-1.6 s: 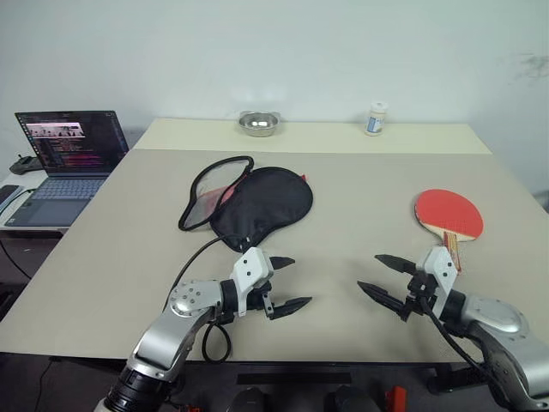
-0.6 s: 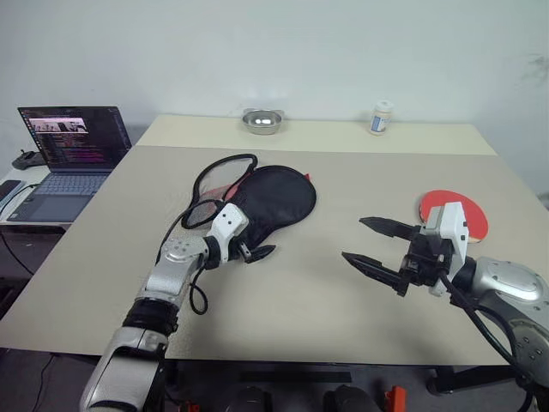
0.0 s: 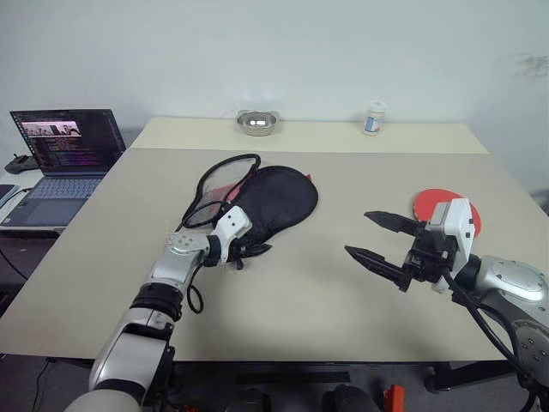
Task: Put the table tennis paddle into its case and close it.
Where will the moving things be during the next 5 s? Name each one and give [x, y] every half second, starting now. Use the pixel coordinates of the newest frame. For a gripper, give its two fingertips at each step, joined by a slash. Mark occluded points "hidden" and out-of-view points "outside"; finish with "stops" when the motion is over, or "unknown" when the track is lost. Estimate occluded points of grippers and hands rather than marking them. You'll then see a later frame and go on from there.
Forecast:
red and black paddle case: [254, 200] [280, 204] [306, 209] [319, 211] [316, 209] [315, 209] [312, 210] [318, 215] [332, 224] stops
grey and white plush keychain: hidden hidden hidden [293, 184] [290, 184] [289, 184] [286, 184] [284, 188] [285, 195] stops
left gripper: [262, 232]/[273, 246] [293, 241]/[302, 252] [325, 250]/[331, 258] [325, 245]/[335, 265] [282, 231]/[292, 260] [275, 231]/[284, 262] [271, 231]/[278, 263] [277, 233]/[285, 266] [282, 234]/[290, 267] [285, 235]/[293, 269] [290, 234]/[297, 269]
right gripper: [363, 214]/[344, 246] [377, 227]/[362, 263] [391, 241]/[380, 279] [394, 246]/[384, 280] [371, 243]/[350, 258] [345, 241]/[329, 260] [329, 244]/[319, 259] [347, 253]/[344, 258] [385, 248]/[381, 253] [415, 220]/[402, 233] [448, 203]/[421, 224]

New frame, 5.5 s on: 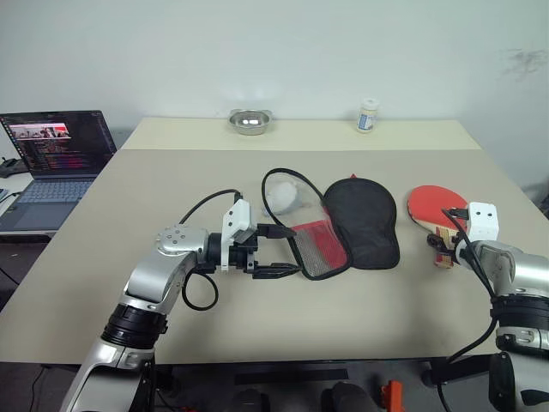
red table tennis paddle: [440, 217] [436, 211] [404, 205] [362, 209] [358, 209] [359, 209] [360, 212] [364, 213] [369, 214] stops
red and black paddle case: [331, 225] [331, 225] [331, 224] [330, 224] [330, 224] [330, 224] [331, 224] [335, 224] [346, 222] [373, 217] [372, 221]
grey and white plush keychain: [282, 197] [282, 197] [282, 197] [281, 197] [281, 197] [281, 197] [282, 197] [286, 196] [288, 196] hidden [293, 194]
left gripper: [297, 233]/[302, 269] [294, 235]/[300, 271] [291, 234]/[297, 269] [289, 231]/[296, 265] [291, 214]/[298, 249] [291, 214]/[298, 249] [281, 216]/[289, 250] [249, 227]/[259, 250] [293, 222]/[296, 225] [363, 196]/[365, 199] [347, 197]/[349, 200]
right gripper: [451, 228]/[427, 238] [445, 227]/[433, 233] [415, 226]/[404, 232] [377, 237]/[366, 243] [371, 232]/[361, 237] [372, 233]/[362, 238] [379, 226]/[361, 237] [393, 205]/[366, 235] [416, 217]/[398, 256] [432, 216]/[410, 251] [432, 218]/[404, 237]

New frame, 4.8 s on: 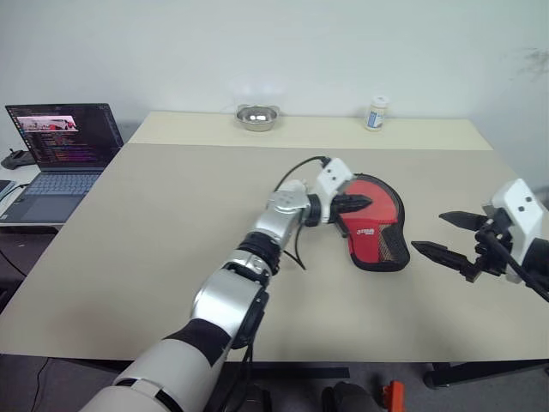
red table tennis paddle: [369, 213] [371, 214] [366, 213] [360, 213] [333, 224] [320, 251] [325, 270] stops
red and black paddle case: [372, 221] [372, 221] [369, 220] [362, 219] [335, 230] [324, 261] [330, 282] [332, 286] stops
grey and white plush keychain: [293, 194] [293, 194] [290, 194] [285, 194] [279, 195] [265, 207] [271, 220] [273, 222] stops
left gripper: [370, 199]/[372, 202] [313, 195]/[315, 198] [309, 197]/[311, 199] [303, 197]/[305, 200] [284, 229]/[285, 233] [279, 255]/[281, 259] [281, 264]/[283, 268] [281, 262]/[283, 266] [277, 244]/[282, 253] [270, 223]/[282, 239] [269, 208]/[286, 231]
right gripper: [438, 215]/[411, 243] [422, 222]/[394, 227] [406, 225]/[382, 230] [381, 225]/[375, 230] [344, 240]/[339, 245] [339, 273]/[333, 278] [348, 296]/[343, 301] [377, 305]/[361, 320] [369, 285]/[350, 312] [340, 265]/[322, 292] [317, 246]/[298, 274]

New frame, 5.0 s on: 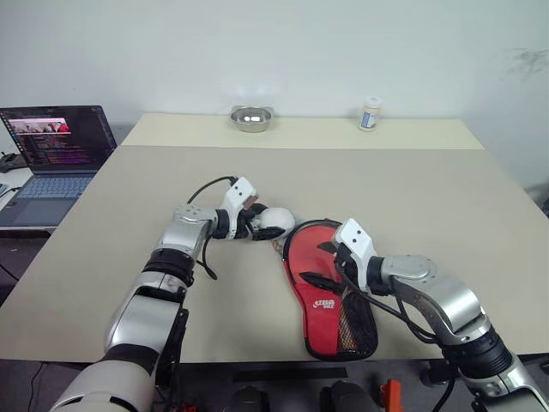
grey and white plush keychain: [276, 223] [279, 220] [283, 206] hidden hidden hidden [347, 198] [348, 199] [349, 200] [348, 200] [354, 198]
left gripper: [269, 208]/[286, 231] [277, 214]/[287, 227] [294, 199]/[300, 209] [348, 193]/[353, 202] [379, 202]/[385, 214] [374, 188]/[388, 214] [350, 161]/[377, 192] [344, 194]/[365, 227] [338, 228]/[352, 261] [333, 248]/[343, 281] [335, 246]/[345, 279]
right gripper: [317, 246]/[298, 274] [326, 247]/[306, 274] [323, 252]/[304, 280] [319, 258]/[301, 289] [318, 265]/[298, 296] [319, 263]/[300, 294] [327, 260]/[307, 290] [346, 230]/[323, 251] [364, 200]/[339, 213] [369, 181]/[347, 187] [365, 185]/[349, 191]

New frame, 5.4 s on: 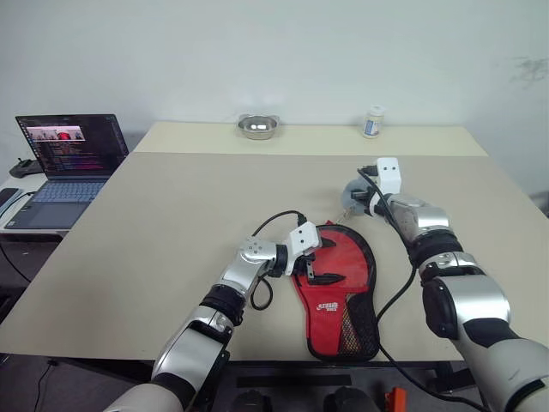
red table tennis paddle: [331, 277] [340, 284] [348, 292] [356, 300] [353, 296] [351, 293] [350, 289] [340, 280] [333, 277] [337, 278] [339, 278]
red and black paddle case: [336, 291] [343, 297] [350, 305] [356, 313] [353, 311] [352, 309] [351, 305] [342, 295] [336, 291] [341, 292] [342, 292]
grey and white plush keychain: [358, 197] [387, 242] [411, 289] [435, 337] [430, 323] [428, 314] [426, 310] [416, 302] [410, 299] [417, 302] [418, 303]
left gripper: [337, 245]/[347, 277] [344, 248]/[353, 282] [351, 252]/[360, 286] [358, 255]/[366, 290] [353, 253]/[361, 289] [337, 244]/[342, 282] [316, 237]/[317, 275] [315, 239]/[317, 278] [318, 241]/[321, 280] [333, 239]/[336, 277] [344, 245]/[348, 280]
right gripper: [361, 188]/[351, 195] [390, 232]/[380, 241] [414, 278]/[403, 291] [437, 324]/[426, 340] [430, 263]/[410, 283] [410, 234]/[389, 246] [380, 245]/[371, 251] [364, 229]/[358, 233] [350, 224]/[343, 229] [379, 196]/[357, 207] [416, 242]/[390, 257]

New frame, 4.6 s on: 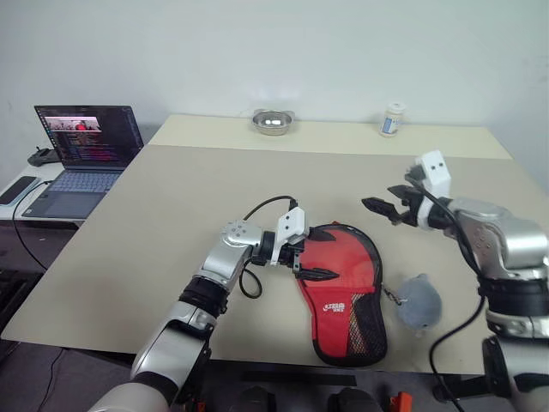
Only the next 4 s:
red table tennis paddle: [339, 279] [339, 278] [338, 277] [336, 277] [342, 280] [347, 285] stops
red and black paddle case: [342, 293] [342, 292] [341, 291] [340, 291] [345, 294] [350, 299] [352, 300] [352, 301] [349, 298]
grey and white plush keychain: [419, 303] [417, 303] [416, 302] [413, 298] [430, 311] [428, 354] [423, 393] [389, 399] [385, 398]
left gripper: [336, 239]/[340, 276] [346, 247]/[350, 282] [349, 250]/[352, 284] [348, 250]/[352, 284] [352, 252]/[356, 287] [355, 258]/[360, 292] [357, 260]/[362, 295] [358, 261]/[364, 296] [356, 240]/[365, 278]
right gripper: [387, 189]/[361, 201] [424, 255]/[397, 271] [435, 286]/[409, 307] [426, 288]/[404, 305] [440, 303]/[425, 317] [437, 353]/[424, 368] [431, 382]/[421, 399] [437, 360]/[431, 400] [415, 262]/[398, 292]

